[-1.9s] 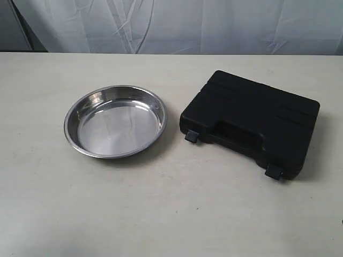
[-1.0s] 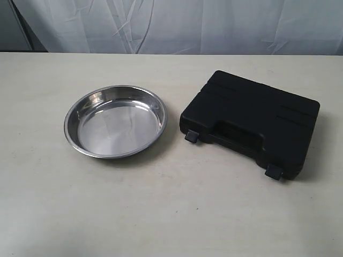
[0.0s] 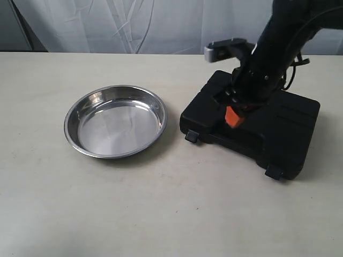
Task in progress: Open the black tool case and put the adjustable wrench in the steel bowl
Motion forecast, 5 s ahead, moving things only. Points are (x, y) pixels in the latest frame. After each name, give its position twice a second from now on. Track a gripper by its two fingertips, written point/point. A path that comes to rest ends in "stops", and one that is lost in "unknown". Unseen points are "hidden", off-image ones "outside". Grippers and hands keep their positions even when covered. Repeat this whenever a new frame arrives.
black tool case: (250, 123) (250, 123) (250, 123) (250, 124) (254, 128) (263, 131) (270, 134) (272, 139) (274, 144) stops
robot's right gripper: (229, 123)/(229, 123) (223, 146)/(242, 136) (227, 150)/(245, 140) (231, 149)/(241, 143) (230, 132)/(239, 127) (250, 96)/(257, 91) (328, 41)/(329, 41) outside (277, 83)/(297, 80) (244, 147)/(268, 137) (248, 154)/(268, 144)

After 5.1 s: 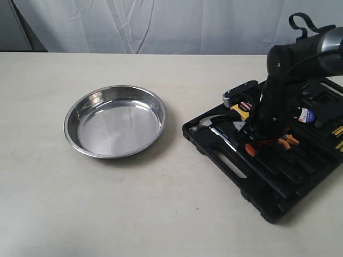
black-handled adjustable wrench: (261, 149) (258, 134) (216, 97) (143, 105) (125, 106) (122, 102) (124, 110) (130, 131) stops
round steel bowl: (116, 122) (116, 122) (116, 122) (116, 122) (118, 124) (122, 125) (124, 126) stops
robot's right gripper: (251, 155)/(267, 146) (253, 141)/(263, 136) (221, 103)/(231, 99) (116, 100)/(125, 95) (112, 108)/(120, 103) (116, 117)/(124, 112) (113, 105)/(121, 100) (122, 125)/(132, 118) (145, 95)/(145, 95) (228, 127)/(228, 127) (289, 79)/(289, 79)

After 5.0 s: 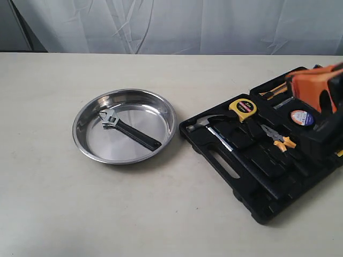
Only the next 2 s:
robot's right gripper: (289, 79)/(289, 79) outside outside outside outside

